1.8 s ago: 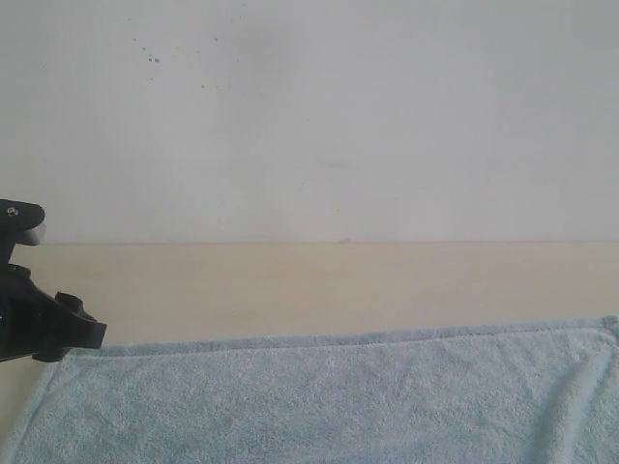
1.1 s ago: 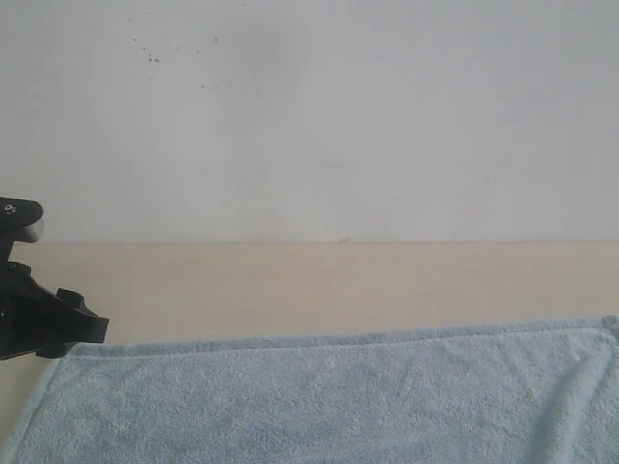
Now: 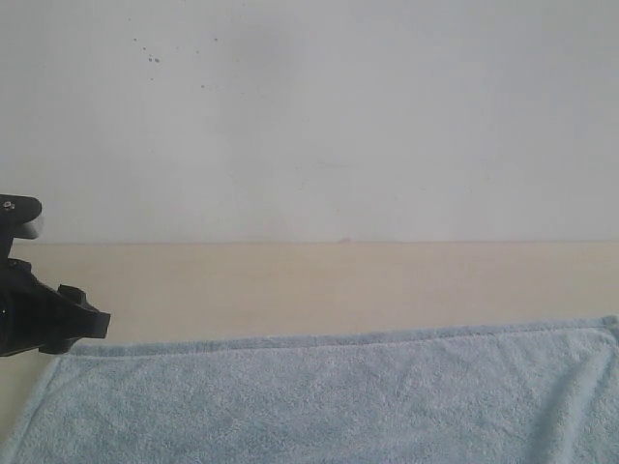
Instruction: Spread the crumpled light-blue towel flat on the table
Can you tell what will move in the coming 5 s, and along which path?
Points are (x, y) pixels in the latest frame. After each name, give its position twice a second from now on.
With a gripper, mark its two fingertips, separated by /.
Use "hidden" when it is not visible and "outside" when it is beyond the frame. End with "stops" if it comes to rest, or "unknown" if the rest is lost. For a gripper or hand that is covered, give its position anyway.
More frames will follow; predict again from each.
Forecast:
robot's left gripper: (48, 316)/(97, 322) (48, 316)/(97, 322) (48, 316)/(97, 322) (48, 316)/(97, 322) (48, 316)/(97, 322) (48, 316)/(97, 322) (48, 316)/(97, 322) (48, 316)/(97, 322) (48, 317)/(97, 322) (48, 317)/(97, 322) (37, 305)/(89, 309)

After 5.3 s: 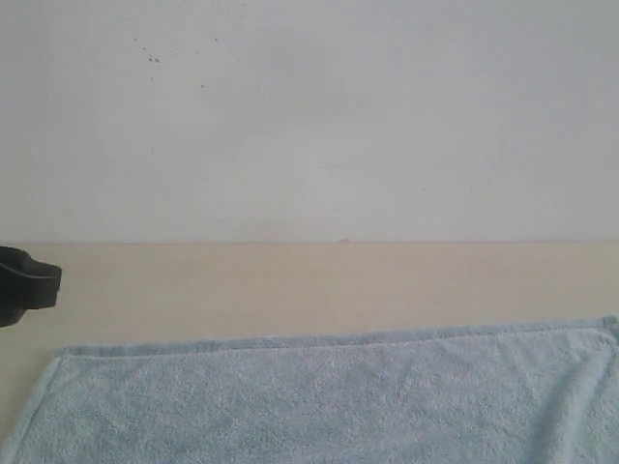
robot's left gripper: outside/(54, 276) outside outside stops
robot's right gripper: outside outside outside outside outside (559, 69)/(559, 69) outside outside stops

